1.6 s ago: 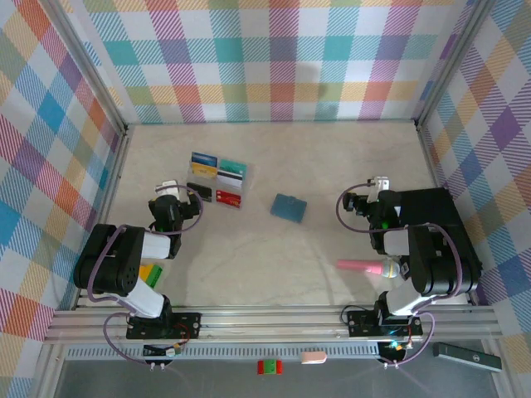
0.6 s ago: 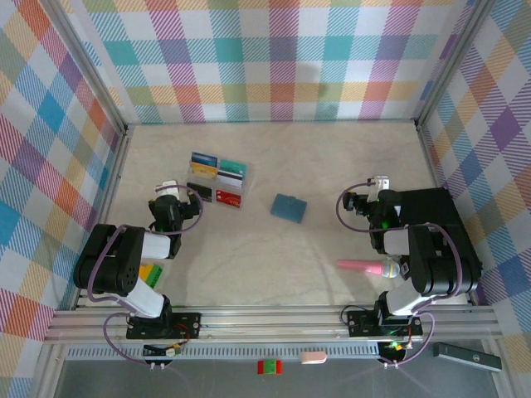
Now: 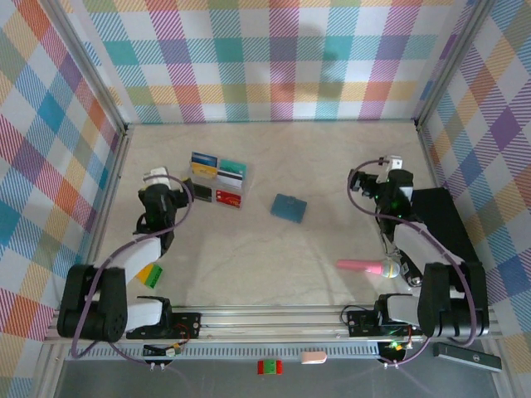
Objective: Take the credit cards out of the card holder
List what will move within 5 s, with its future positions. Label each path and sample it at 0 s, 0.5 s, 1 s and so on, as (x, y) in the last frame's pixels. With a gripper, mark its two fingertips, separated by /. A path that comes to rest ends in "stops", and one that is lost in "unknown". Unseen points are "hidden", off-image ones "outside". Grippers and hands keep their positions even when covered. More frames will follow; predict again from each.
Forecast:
blue card holder: (289, 208) (287, 210) (285, 213) (283, 218) (276, 235) (277, 234) (278, 227) (279, 221) (280, 214) hidden (281, 219)
robot's left gripper: (154, 186)/(183, 180) (179, 177)/(204, 165) (220, 193)/(243, 183) (228, 204)/(250, 193) (251, 233)/(268, 225) (264, 235)/(273, 228) (271, 230)/(275, 228) (273, 203)/(274, 203) (274, 203)/(280, 206) (268, 216)/(287, 221) (225, 213)/(255, 209)
robot's right gripper: (356, 171)/(384, 174) (324, 176)/(345, 184) (283, 192)/(299, 195) (276, 210)/(288, 211) (279, 219)/(290, 219) (284, 228)/(290, 229) (286, 228)/(291, 228) (313, 194)/(323, 197) (338, 193)/(349, 199) (322, 197)/(333, 202) (270, 195)/(280, 196)

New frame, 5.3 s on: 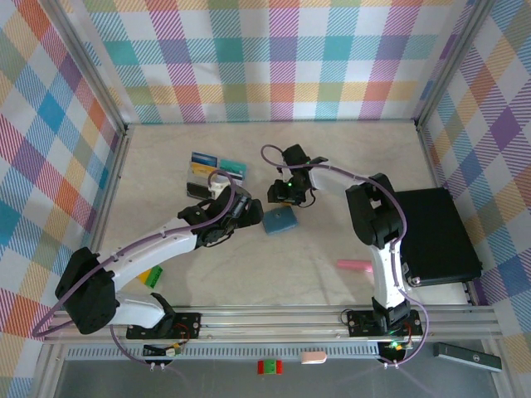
blue card holder: (280, 220) (278, 230) (277, 235) (278, 234) (282, 230) (282, 229) (282, 229) (282, 227) (281, 227) (283, 222) (279, 222)
robot's left gripper: (225, 214)/(254, 208) (245, 230)/(268, 221) (259, 238)/(272, 230) (267, 240)/(276, 234) (274, 231)/(275, 231) (275, 230)/(275, 229) (274, 230)/(275, 230) (275, 229)/(275, 229) (264, 233)/(275, 228) (227, 222)/(253, 211) (214, 220)/(240, 207)
robot's right gripper: (271, 202)/(282, 203) (281, 225)/(292, 228) (284, 235)/(290, 237) (286, 235)/(290, 237) (285, 224)/(294, 226) (280, 223)/(289, 225) (289, 224)/(293, 224) (292, 225)/(296, 226) (296, 225)/(296, 225) (297, 214)/(297, 214) (287, 208)/(287, 208)

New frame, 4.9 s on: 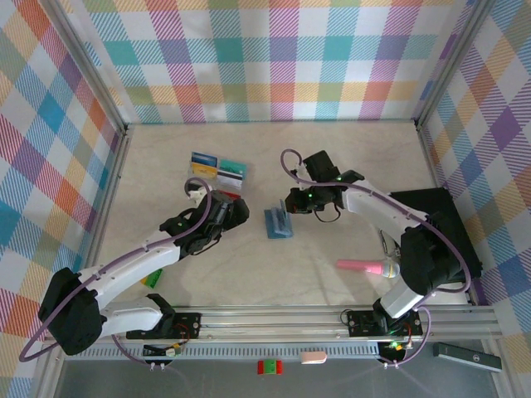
blue card holder: (279, 222) (280, 221) (288, 221) (291, 222) stops
robot's left gripper: (213, 219)/(239, 207) (237, 222)/(257, 216) (278, 217)/(286, 215) (296, 217)/(299, 216) (298, 220)/(299, 220) (281, 219)/(286, 217) (262, 216)/(271, 212) (263, 218)/(272, 213) (271, 221)/(276, 219) (277, 223)/(280, 220) (279, 222)/(281, 221)
robot's right gripper: (287, 209)/(287, 209) (296, 207)/(296, 207) (318, 216)/(318, 216) (321, 215)/(325, 216) (311, 206)/(315, 208) (311, 220)/(314, 221) (288, 217)/(298, 218) (288, 223)/(299, 223) stops

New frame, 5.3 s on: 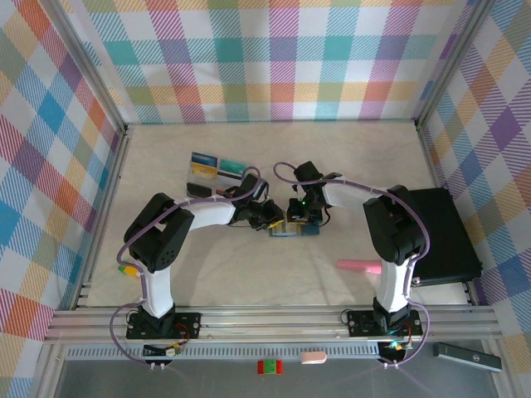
blue card holder: (295, 221) (295, 221) (294, 221) (294, 221) (294, 221) (296, 222) (298, 222) (297, 222) (289, 223) (279, 225) (279, 225)
robot's left gripper: (279, 222)/(283, 220) (279, 222)/(282, 221) (278, 222)/(283, 220) (278, 221)/(284, 219) (281, 220)/(283, 220) (281, 221)/(281, 221) (289, 216)/(290, 216) (296, 220)/(301, 218) (282, 220)/(283, 220) (281, 222)/(292, 219) (281, 219)/(293, 214)
robot's right gripper: (291, 221)/(297, 222) (293, 221)/(297, 222) (294, 221)/(297, 222) (294, 221)/(297, 222) (294, 220)/(297, 222) (297, 215)/(302, 217) (304, 219)/(309, 221) (304, 220)/(309, 221) (303, 213)/(308, 216) (304, 203)/(309, 206) (308, 203)/(313, 205)

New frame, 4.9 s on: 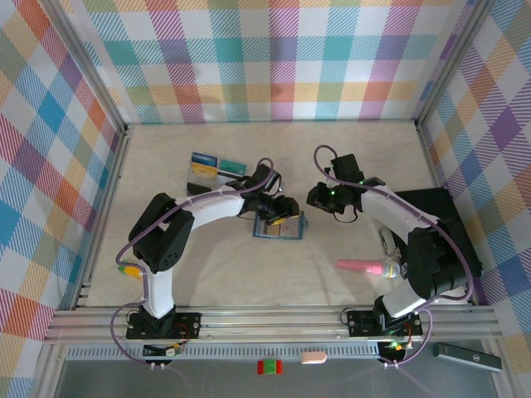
pale pink credit card: (289, 226) (289, 226) (289, 226) (289, 226) (289, 226) (289, 226) (284, 225) (267, 219) (255, 189) (256, 172) (259, 161)
robot's left gripper: (284, 219)/(296, 214) (277, 216)/(283, 213) (276, 222)/(283, 219) (276, 222)/(281, 220) (278, 224)/(280, 223) (280, 224)/(282, 223) (278, 222)/(278, 222) (263, 216)/(263, 216) (248, 188)/(248, 188) (249, 162)/(249, 162) (250, 161)/(250, 161)
robot's right gripper: (308, 202)/(314, 204) (295, 214)/(300, 215) (295, 223)/(300, 224) (293, 224)/(298, 225) (292, 223)/(297, 225) (292, 223)/(297, 224) (293, 223)/(298, 224) (293, 218)/(297, 219) (276, 191)/(284, 196) (268, 170)/(273, 179) (267, 166)/(269, 169)

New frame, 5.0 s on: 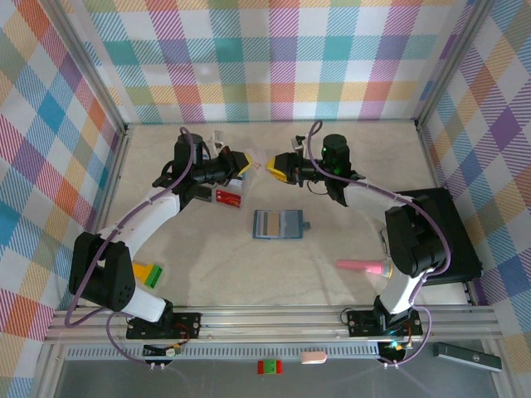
pale pink credit card: (259, 161) (266, 169) (269, 176) (255, 174) (241, 173) (230, 173) (230, 177) stops
robot's left gripper: (250, 161)/(250, 161) (241, 171)/(246, 165) (190, 195)/(211, 178) (169, 209)/(190, 189) (172, 212)/(192, 191) (176, 213)/(196, 193) (177, 213)/(197, 193) (188, 208)/(208, 189) (210, 201)/(232, 186) (215, 189)/(237, 173) (207, 194)/(228, 177)
robot's right gripper: (267, 166)/(269, 169) (269, 172)/(269, 172) (276, 183)/(276, 183) (248, 174)/(248, 174) (237, 170)/(237, 170) (240, 175)/(240, 175) (238, 175)/(240, 170) (245, 179)/(254, 172) (275, 208)/(293, 204) (273, 218)/(290, 216) (267, 224)/(283, 221)

